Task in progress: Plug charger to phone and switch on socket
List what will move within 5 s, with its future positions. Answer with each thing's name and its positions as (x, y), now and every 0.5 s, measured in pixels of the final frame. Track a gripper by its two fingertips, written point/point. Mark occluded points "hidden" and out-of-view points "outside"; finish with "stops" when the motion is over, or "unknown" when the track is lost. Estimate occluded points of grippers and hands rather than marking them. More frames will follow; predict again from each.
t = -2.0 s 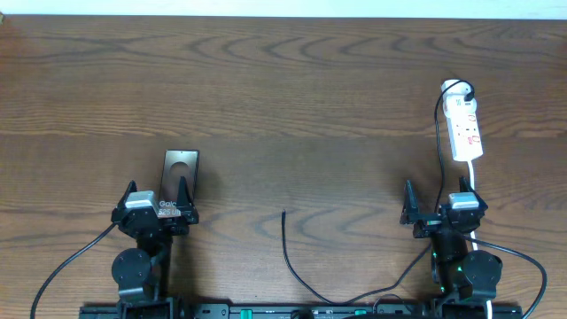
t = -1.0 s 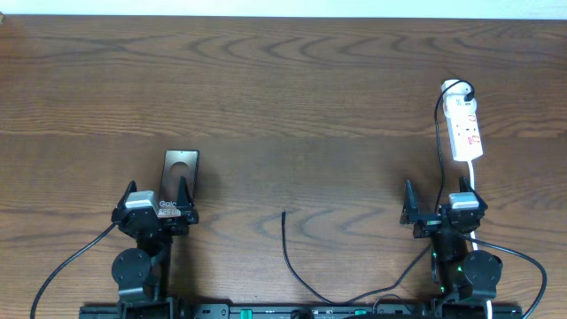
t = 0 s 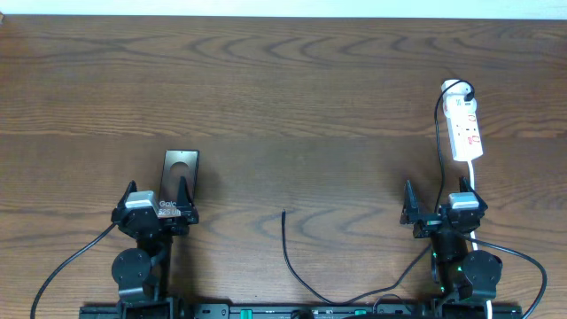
robot's left gripper: (139, 183)/(183, 179) (138, 183)/(183, 179) (138, 183)/(183, 179) (138, 183)/(183, 179) (138, 183)/(183, 179) (138, 183)/(183, 179) (140, 182)/(185, 179) (123, 151)/(174, 150) (125, 127)/(174, 124) (138, 138)/(182, 134) (151, 137)/(170, 136)

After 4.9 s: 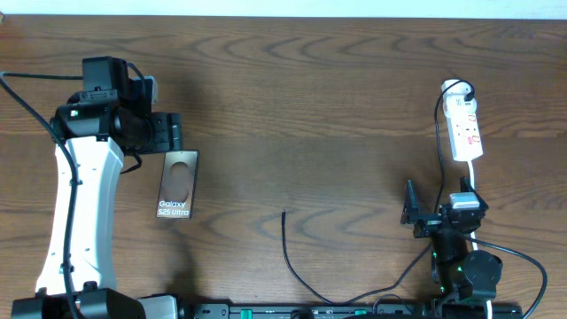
robot's left gripper: (145, 138)/(176, 135) (137, 138)/(183, 135) (145, 156)/(188, 152) (152, 171)/(194, 167) (156, 182)/(197, 178) (154, 186)/(194, 182) (155, 184)/(195, 181) (157, 190)/(197, 188) (157, 189)/(196, 187) (157, 185)/(196, 185) (158, 184)/(197, 184)

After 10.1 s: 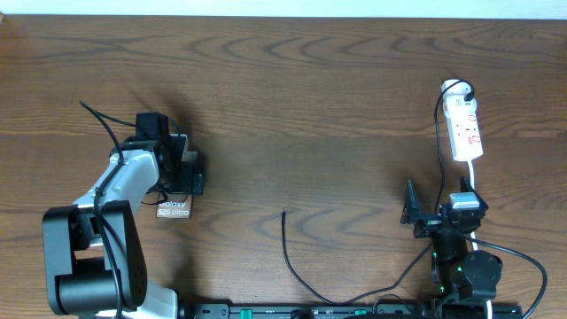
Galaxy S25 Ultra phone: (178, 184) (178, 184) (178, 184) (177, 184) (176, 184) (176, 184) (176, 184) (176, 184) (176, 183) (180, 142) (206, 136)
robot's left gripper: (160, 184)/(198, 186) (160, 184)/(198, 186) (160, 184)/(198, 186) (162, 184)/(196, 186) (164, 184)/(194, 186) (165, 184)/(193, 186) (165, 184)/(193, 185) (165, 184)/(193, 185) (164, 183)/(193, 184) (167, 143)/(196, 141) (200, 142)/(220, 126)

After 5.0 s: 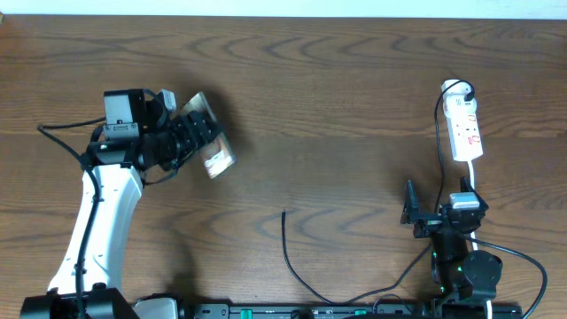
Galaxy S25 Ultra phone: (206, 136) (222, 131) (235, 127) (236, 126) (237, 126) (237, 127) (237, 129) (228, 146) (217, 167) (218, 173) (219, 174)
robot's left gripper: (200, 142)/(220, 126) (229, 145)/(230, 113) (238, 141)/(232, 106) (239, 142)/(232, 107) (241, 142)/(233, 107) (240, 142)/(233, 107) (239, 142)/(234, 107) (233, 152)/(230, 118) (211, 184)/(212, 152) stops
robot's right gripper: (410, 182)/(460, 179) (410, 182)/(460, 179) (410, 182)/(460, 179) (410, 182)/(460, 179) (410, 182)/(460, 179) (410, 182)/(460, 179) (410, 182)/(460, 179) (410, 182)/(460, 179) (410, 182)/(460, 179) (405, 180)/(454, 173) (387, 165)/(431, 146)

